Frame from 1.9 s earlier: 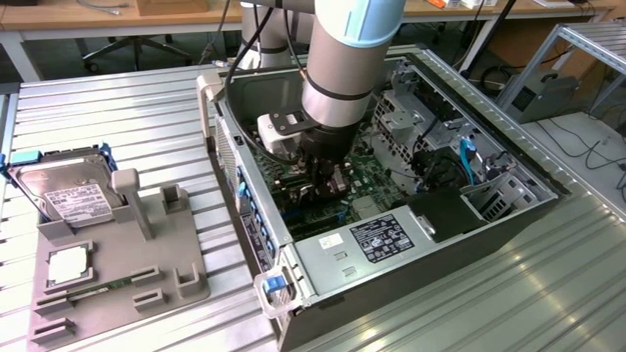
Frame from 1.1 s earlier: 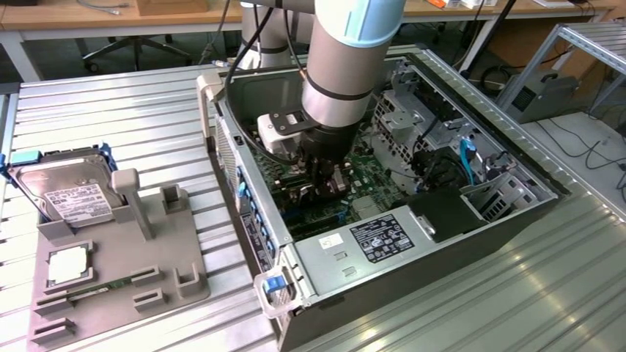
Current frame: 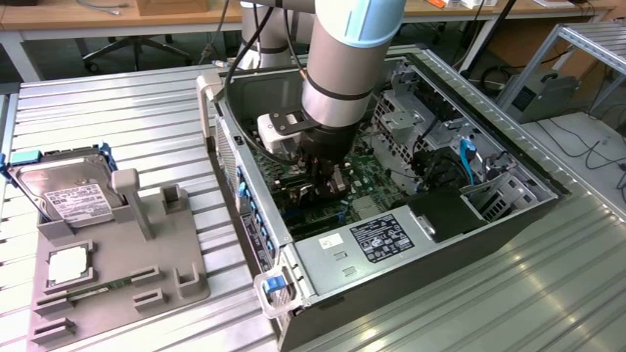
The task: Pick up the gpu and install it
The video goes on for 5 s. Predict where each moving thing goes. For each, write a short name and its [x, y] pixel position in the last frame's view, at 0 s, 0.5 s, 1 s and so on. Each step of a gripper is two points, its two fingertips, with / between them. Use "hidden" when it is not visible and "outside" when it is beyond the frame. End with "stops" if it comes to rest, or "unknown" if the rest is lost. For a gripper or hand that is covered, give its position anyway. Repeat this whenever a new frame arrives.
gripper: [309, 185]/[313, 193] [309, 185]/[313, 193] [309, 185]/[313, 194] [309, 186]/[313, 194] [309, 186]/[313, 194] [308, 186]/[313, 194] [308, 186]/[313, 194] [307, 183]/[314, 197] [304, 174]/[319, 203] [303, 169]/[320, 201] [304, 159]/[321, 192]

